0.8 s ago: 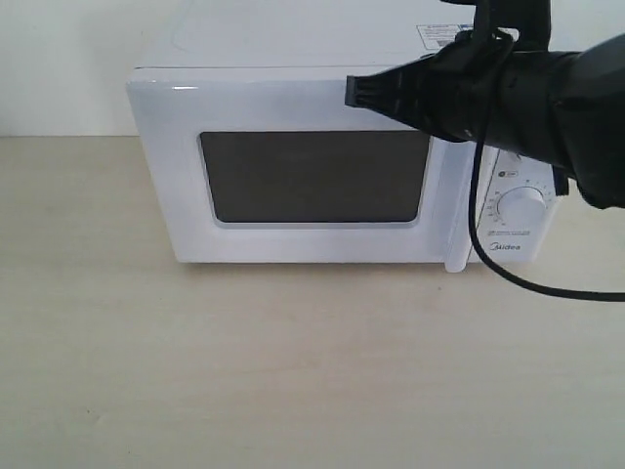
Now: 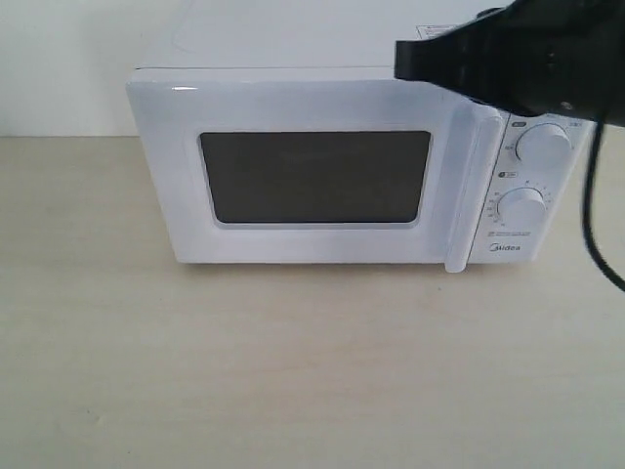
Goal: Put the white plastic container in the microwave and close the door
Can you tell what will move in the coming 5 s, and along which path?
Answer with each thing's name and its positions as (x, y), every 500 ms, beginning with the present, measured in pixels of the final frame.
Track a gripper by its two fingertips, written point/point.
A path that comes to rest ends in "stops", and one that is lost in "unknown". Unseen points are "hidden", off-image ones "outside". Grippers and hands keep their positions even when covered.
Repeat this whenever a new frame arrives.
robot's right gripper: (463, 45)/(464, 45) outside outside outside outside outside outside outside outside outside outside

